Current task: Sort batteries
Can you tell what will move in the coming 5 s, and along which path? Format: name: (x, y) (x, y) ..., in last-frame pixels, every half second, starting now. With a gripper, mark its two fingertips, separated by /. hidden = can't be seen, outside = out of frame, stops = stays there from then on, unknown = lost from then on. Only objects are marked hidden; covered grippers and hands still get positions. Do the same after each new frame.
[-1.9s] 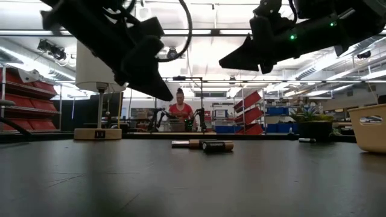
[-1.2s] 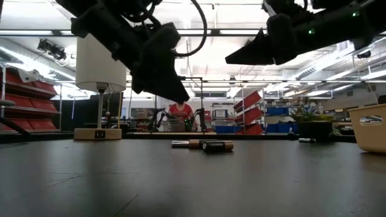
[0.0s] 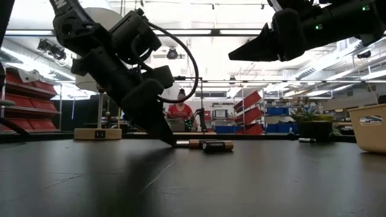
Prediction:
silver battery: (182, 144) (182, 144) (169, 133) (91, 64) hidden hidden hidden hidden hidden hidden hidden
left gripper: (173, 146)/(176, 142) (179, 148)/(182, 144) (172, 136)/(175, 134) (90, 66)/(93, 61) outside outside outside outside (117, 95)/(123, 92) (155, 116)/(170, 118) (144, 132)/(151, 128)
right gripper: (230, 60)/(229, 54) (230, 60)/(229, 55) (230, 62)/(229, 56) (230, 63)/(229, 57) (230, 60)/(228, 54) (230, 59)/(228, 53) (230, 60)/(228, 54) (230, 63)/(228, 57) (232, 79)/(230, 75) (226, 128)/(218, 125) (221, 149)/(214, 143)

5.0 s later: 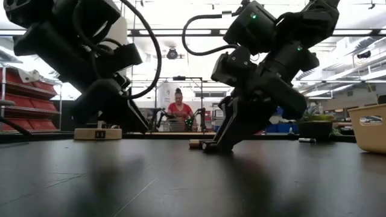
black and copper battery: (218, 146) (244, 79) (370, 77) hidden hidden hidden hidden hidden hidden hidden hidden
left gripper: (144, 133)/(150, 129) (177, 94)/(180, 91) (192, 75)/(195, 72) (196, 72)/(198, 69) (194, 76)/(196, 73) (193, 80)/(194, 77) (186, 90)/(188, 87) (181, 97)/(183, 94) stops
right gripper: (221, 151)/(214, 144) (245, 82)/(240, 78) (373, 78)/(367, 74) (385, 113)/(381, 108) (382, 114)/(377, 111) (378, 116)/(373, 114) (378, 128)/(372, 125) (374, 136)/(367, 134) (356, 136)/(349, 134) (338, 136)/(331, 134) (325, 139)/(318, 137)

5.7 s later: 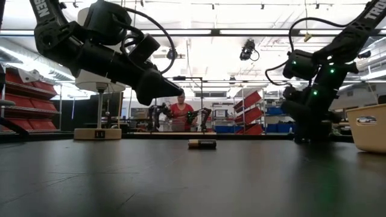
black and copper battery: (202, 144) (202, 144) (202, 144) (202, 144) (203, 144) (218, 145) (231, 147) (236, 147) (240, 147) stops
silver battery: (305, 140) (236, 66) (224, 9) (215, 13) (195, 128) (194, 136) (193, 142) (193, 142) (192, 142) (188, 142) (157, 64)
left gripper: (182, 95)/(183, 92) (191, 69)/(194, 63) (211, 24)/(214, 11) (214, 19)/(215, 11) (214, 19)/(215, 11) (202, 77)/(206, 68) (193, 124)/(198, 117) (195, 132)/(193, 128) (197, 141)/(187, 139) (188, 144)/(187, 141) (154, 66)/(157, 63)
right gripper: (308, 142)/(299, 142) (233, 68)/(230, 63) (223, 5)/(221, 1) (215, 18)/(213, 10) (215, 19)/(213, 10) (226, 78)/(223, 71) (234, 127)/(231, 121) (233, 132)/(229, 128) (231, 138)/(228, 134) (229, 130)/(226, 126) (227, 95)/(224, 90)

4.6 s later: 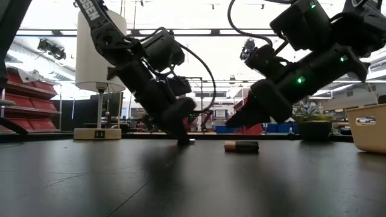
black and copper battery: (241, 146) (242, 146) (242, 145) (242, 144) (243, 143) (243, 142) (243, 141) (244, 141) (244, 140) (270, 81) (349, 64)
silver battery: (188, 142) (149, 44) hidden hidden hidden hidden hidden hidden hidden hidden hidden
left gripper: (185, 144)/(188, 141) (146, 47)/(150, 43) outside outside outside (49, 64)/(54, 61) (117, 68)/(121, 65) (148, 78)/(152, 75) (162, 77)/(165, 74) (167, 78)/(169, 74) (175, 68)/(177, 64)
right gripper: (229, 128)/(226, 124) (226, 86)/(224, 81) (226, 85)/(224, 80) (226, 85)/(224, 80) (229, 94)/(226, 90) (232, 102)/(229, 99) (241, 121)/(236, 118) (245, 138)/(238, 135) (244, 144)/(239, 140) (268, 85)/(263, 81) (346, 69)/(341, 64)

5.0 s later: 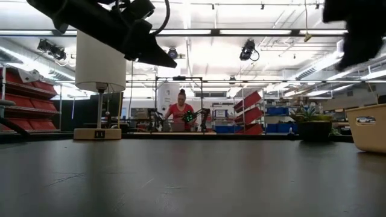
left gripper: (175, 68)/(177, 64) (176, 75)/(179, 71) (179, 79)/(181, 76) (183, 70)/(185, 67) (183, 64)/(185, 58) (178, 72)/(181, 67) (177, 76)/(180, 71) (176, 78)/(179, 73) (172, 82)/(177, 76) (169, 86)/(175, 80) (168, 87)/(174, 81)
right gripper: (346, 69)/(341, 64) (371, 96)/(367, 92) outside (385, 95)/(381, 88) (374, 115)/(367, 111) (379, 126)/(373, 122) (385, 126)/(379, 122) (383, 127)/(378, 124) (380, 132)/(373, 129) (377, 137)/(369, 134) (374, 139)/(365, 136)

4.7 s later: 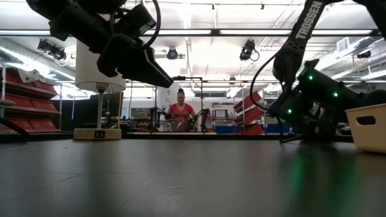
left gripper: (168, 87)/(174, 81) (168, 87)/(174, 81) (168, 87)/(174, 81) (165, 91)/(171, 84) (162, 94)/(169, 87) (163, 93)/(170, 87) (165, 89)/(172, 83) (169, 84)/(174, 79) (168, 85)/(173, 80) stops
right gripper: (375, 139)/(367, 136) (373, 139)/(364, 137) (370, 139)/(361, 137) (362, 139)/(353, 136) (357, 137)/(347, 135) (367, 138)/(358, 135) (371, 140)/(363, 137) (370, 140)/(362, 137) (367, 140)/(359, 138) (363, 140)/(355, 138) (361, 139)/(354, 136)

